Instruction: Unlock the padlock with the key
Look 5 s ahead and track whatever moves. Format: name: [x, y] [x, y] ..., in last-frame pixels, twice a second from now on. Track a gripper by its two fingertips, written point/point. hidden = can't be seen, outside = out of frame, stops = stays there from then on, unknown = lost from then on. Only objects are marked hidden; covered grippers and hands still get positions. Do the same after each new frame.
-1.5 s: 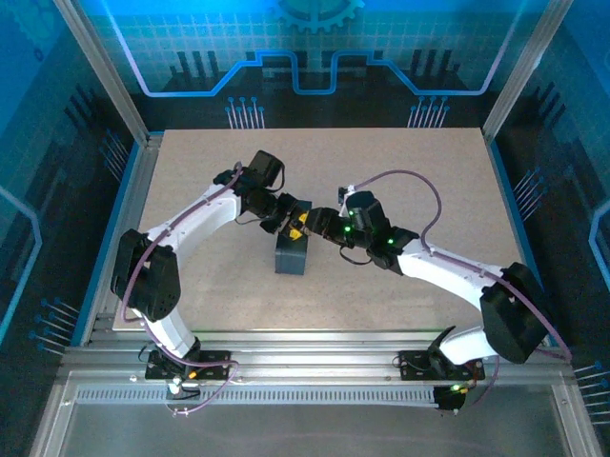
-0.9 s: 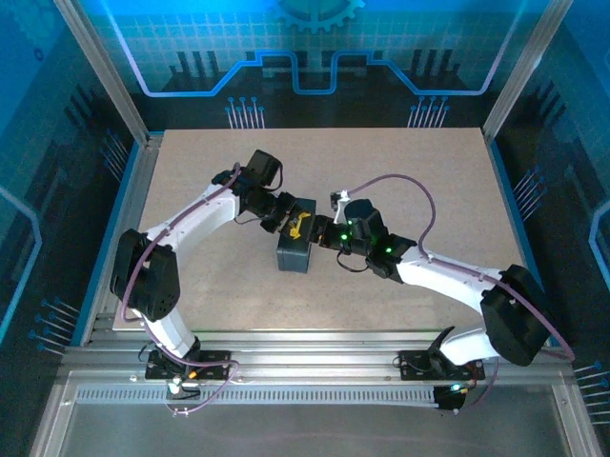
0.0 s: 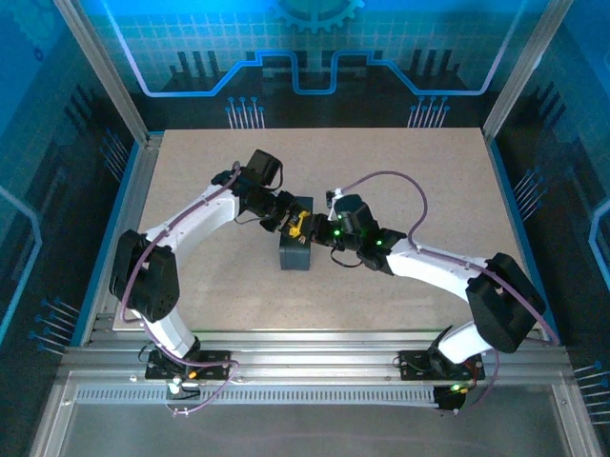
dark blue tin box with painted lid: [296, 233] [305, 233] [314, 232] [318, 231] [314, 229] [313, 236] [309, 240] [305, 246] stops
small blue padlock: [295, 222] [302, 220] [309, 219] [315, 218] [317, 219] [321, 225] [316, 227] [312, 232] [314, 235] stops
small keys on a ring: [303, 232] [311, 230] [319, 228] [326, 227] [330, 229] [333, 233] [329, 235] [327, 237] [329, 240] stops
robot's left gripper: [301, 229]/[307, 220] [283, 224]/[293, 209] [285, 217]/[296, 206] [287, 215]/[298, 204] [277, 205]/[289, 195] [279, 207]/[292, 199] [285, 214]/[296, 208] stops
robot's right gripper: [302, 224]/[305, 225] [318, 223]/[321, 223] [319, 218]/[321, 219] [320, 216]/[322, 216] [323, 219]/[325, 220] [325, 224]/[327, 224] [321, 225]/[322, 226] [318, 228]/[322, 230] [330, 229]/[338, 228] [319, 241]/[327, 223] [318, 247]/[322, 230]

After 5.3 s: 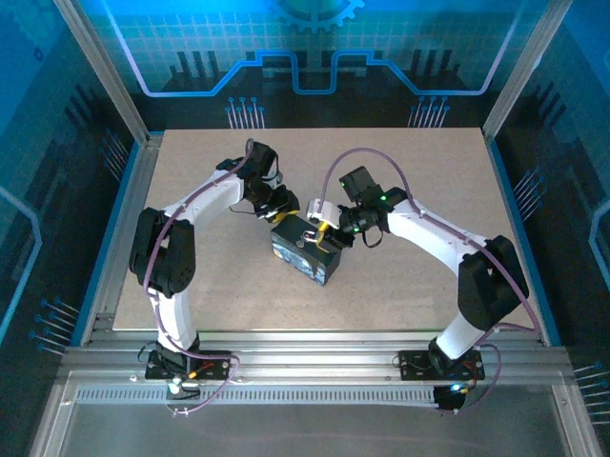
dark blue tin box with painted lid: [306, 248] [307, 250] [301, 253] [303, 254] [306, 254] [308, 254] [304, 260] stops
small blue padlock: [314, 237] [315, 236] [311, 238] [310, 239] [309, 239] [309, 240] [304, 241] [305, 229] [325, 222] [366, 229] hidden
small keys on a ring: [328, 243] [328, 243] [324, 248] hidden hidden hidden hidden [314, 239] [336, 235] [375, 243] hidden
robot's left gripper: [287, 218]/[296, 213] [287, 219]/[296, 214] [286, 221]/[295, 216] [285, 220]/[295, 215] [282, 222]/[293, 217] [286, 228]/[295, 225] [287, 225]/[294, 222] [289, 229]/[297, 226] [274, 214]/[287, 207] [267, 208]/[280, 200] [261, 212]/[274, 204]
robot's right gripper: [319, 244]/[321, 233] [320, 238]/[322, 232] [313, 238]/[316, 235] [316, 236]/[319, 233] [318, 235]/[322, 231] [311, 239]/[314, 235] [309, 239]/[312, 235] [304, 230]/[308, 229] [327, 219]/[332, 218] [370, 234]/[380, 235] [341, 227]/[368, 219]

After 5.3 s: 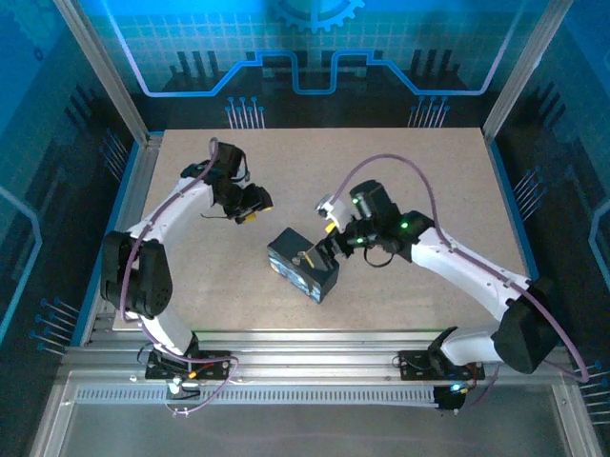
dark blue tin box with painted lid: [303, 265] [303, 265] [303, 265] [303, 265] [310, 253] [320, 235] [322, 229] [322, 227] [321, 228] [309, 226] [293, 223]
robot's left gripper: [255, 216]/[268, 208] [254, 217]/[267, 209] [254, 217]/[268, 209] [254, 217]/[268, 210] [254, 219]/[267, 211] [256, 219]/[270, 212] [276, 229]/[291, 225] [287, 233]/[302, 230] [290, 230]/[304, 227] [275, 222]/[290, 217] [252, 209]/[267, 202]
robot's right gripper: [309, 254]/[327, 231] [302, 277]/[319, 247] [306, 268]/[326, 238] [305, 275]/[324, 246] [315, 260]/[336, 245] [324, 234]/[340, 237] [319, 224]/[336, 231] [320, 227]/[339, 234] [326, 223]/[347, 229] [305, 233]/[327, 237] [309, 222]/[332, 224]

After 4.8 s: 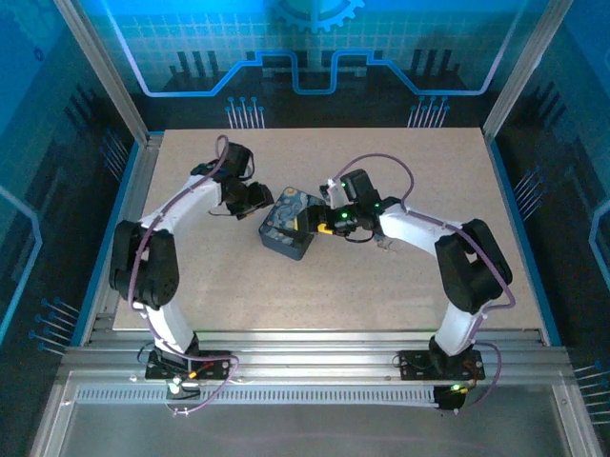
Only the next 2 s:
robot's left gripper: [254, 212]/[269, 205] [275, 215]/[292, 211] [215, 203]/[249, 200] [212, 217]/[245, 223] [203, 215]/[235, 217]
robot's right gripper: [297, 226]/[319, 229] [324, 216]/[350, 216] [385, 218]/[418, 215] [407, 222]/[439, 222] [391, 219]/[421, 215]

